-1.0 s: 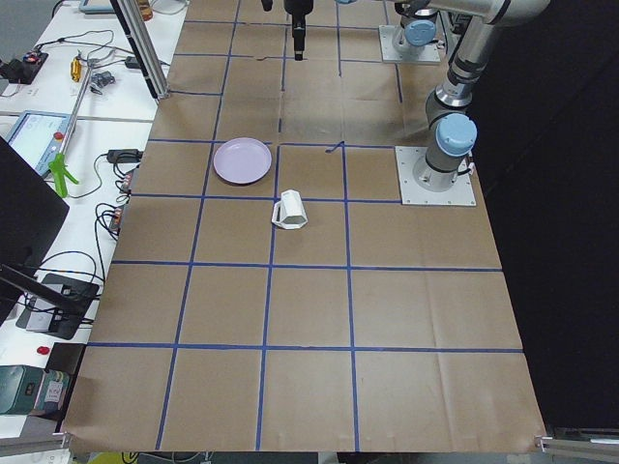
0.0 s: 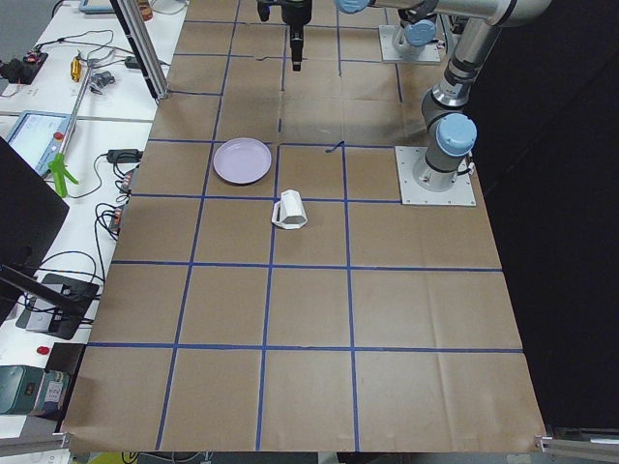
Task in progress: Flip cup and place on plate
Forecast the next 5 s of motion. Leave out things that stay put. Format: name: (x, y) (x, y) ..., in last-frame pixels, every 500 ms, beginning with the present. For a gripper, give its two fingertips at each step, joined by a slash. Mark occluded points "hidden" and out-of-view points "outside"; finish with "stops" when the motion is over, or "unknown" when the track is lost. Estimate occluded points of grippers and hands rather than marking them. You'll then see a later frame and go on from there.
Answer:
white faceted cup: (290, 210) (290, 210) (290, 210) (290, 210) (290, 210) (290, 210) (290, 210) (290, 210) (290, 198) (289, 182) (288, 167)
black robot gripper: (296, 71)/(296, 65) (291, 132)/(290, 124) (290, 176)/(290, 168) (288, 220)/(289, 211) (285, 202)/(287, 209) (288, 202)/(289, 213) (291, 203)/(292, 214) (290, 205)/(291, 213) (291, 192)/(291, 199) (291, 174)/(291, 180) (292, 155)/(291, 162)

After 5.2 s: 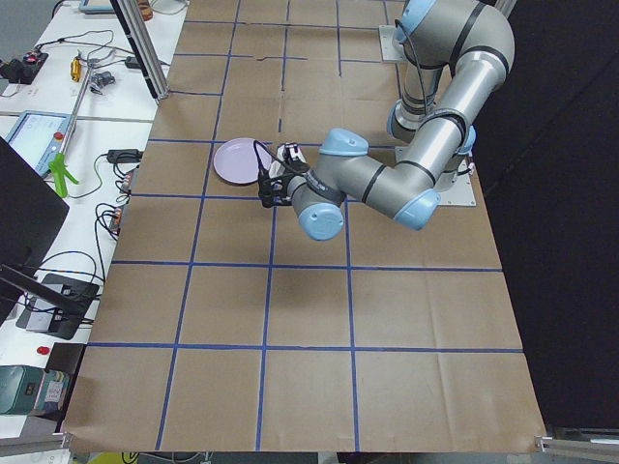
white faceted cup: (288, 161) (271, 145) (255, 128) (242, 119) (245, 137) (248, 152) stops
black robot gripper: (292, 149)/(291, 156) (274, 132)/(274, 136) (256, 116)/(257, 116) (243, 108)/(244, 105) (246, 127)/(248, 124) (248, 143)/(250, 139) (245, 145)/(250, 140) (247, 133)/(250, 128) (261, 114)/(263, 108) (278, 93)/(279, 87) (295, 72)/(295, 66)

